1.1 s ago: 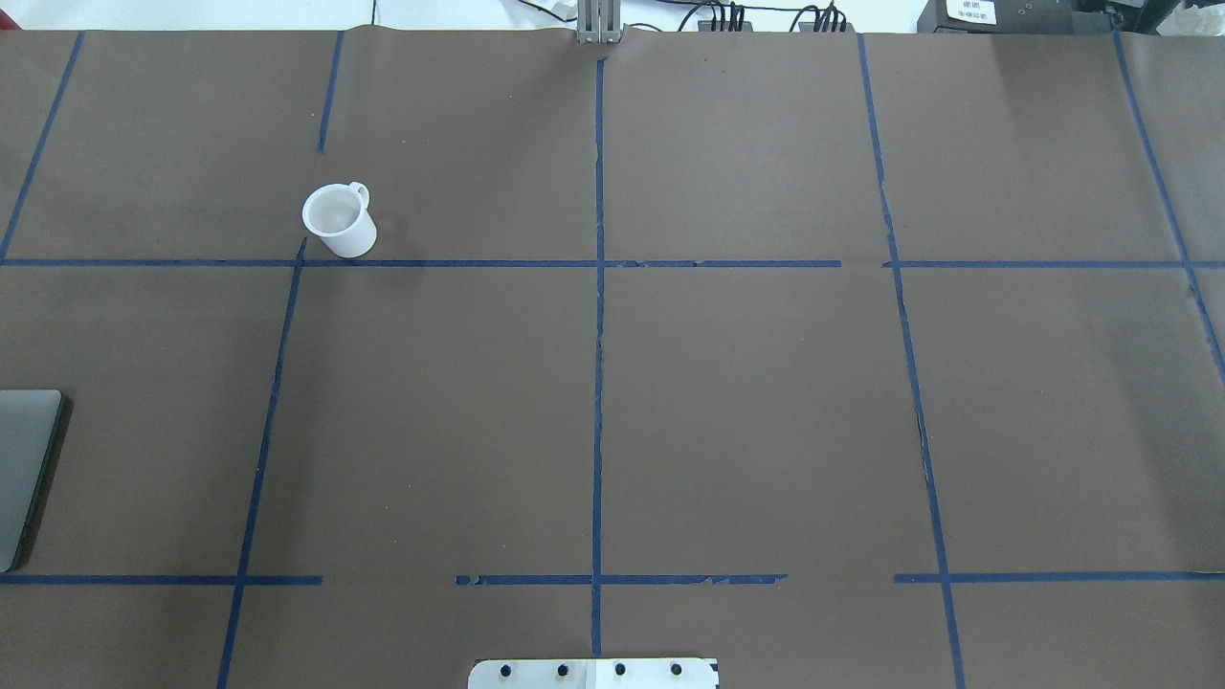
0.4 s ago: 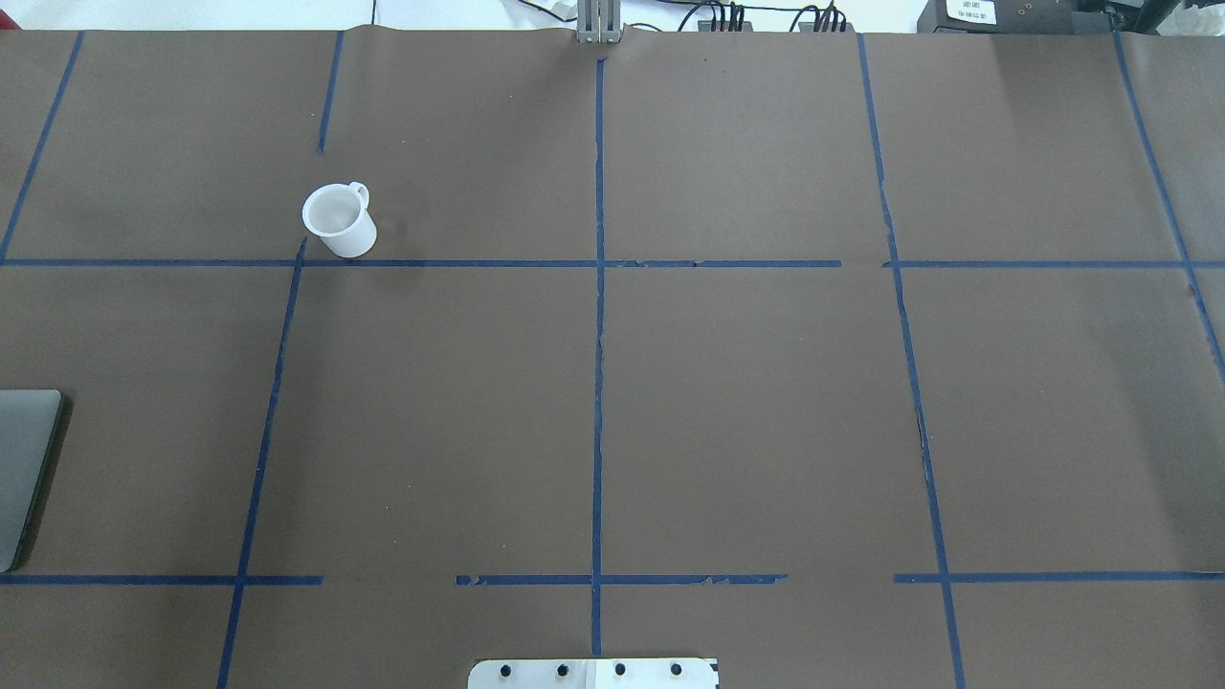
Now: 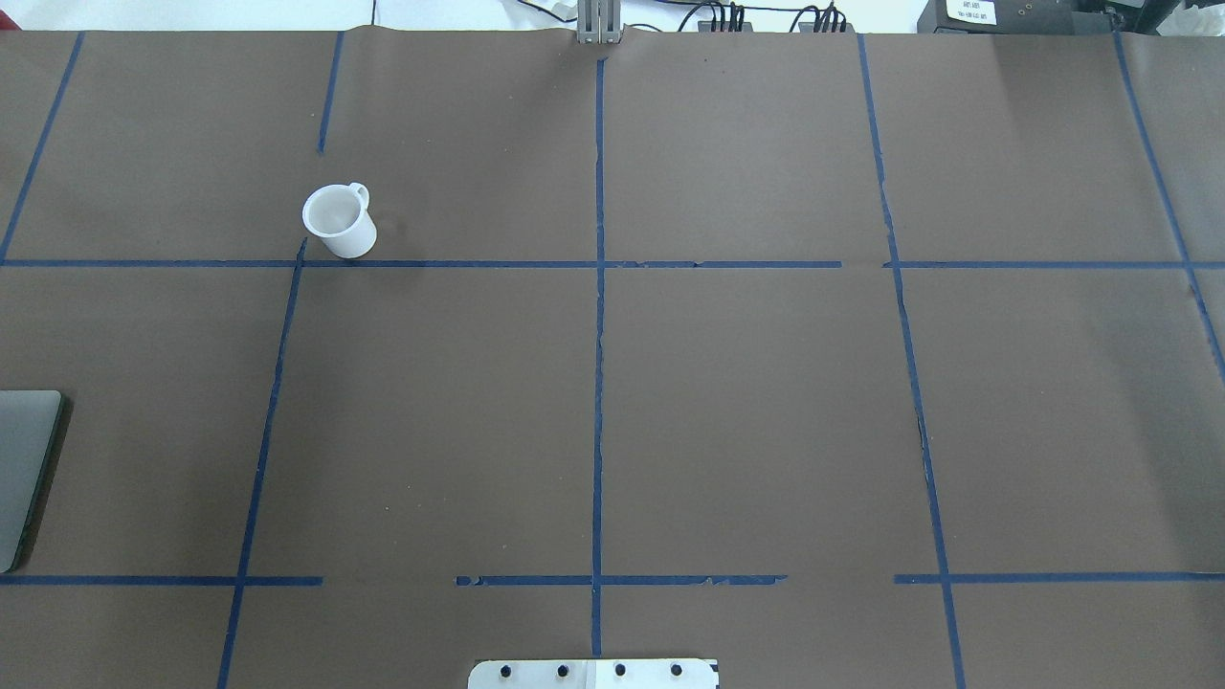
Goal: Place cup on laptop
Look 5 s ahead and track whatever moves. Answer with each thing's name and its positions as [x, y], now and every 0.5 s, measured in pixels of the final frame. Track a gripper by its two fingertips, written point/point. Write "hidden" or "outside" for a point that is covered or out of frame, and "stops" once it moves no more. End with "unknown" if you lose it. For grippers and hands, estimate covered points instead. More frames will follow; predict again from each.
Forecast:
white cup: [341, 218] [341, 218] [341, 218] [341, 218] [341, 218] [325, 218] [263, 218] hidden hidden hidden hidden
robot gripper: outside [219, 203]/[157, 185] [373, 178]/[316, 159] [371, 185]/[331, 170] [369, 192]/[345, 181] [352, 196]/[340, 189] [293, 193]/[280, 185] outside outside outside outside

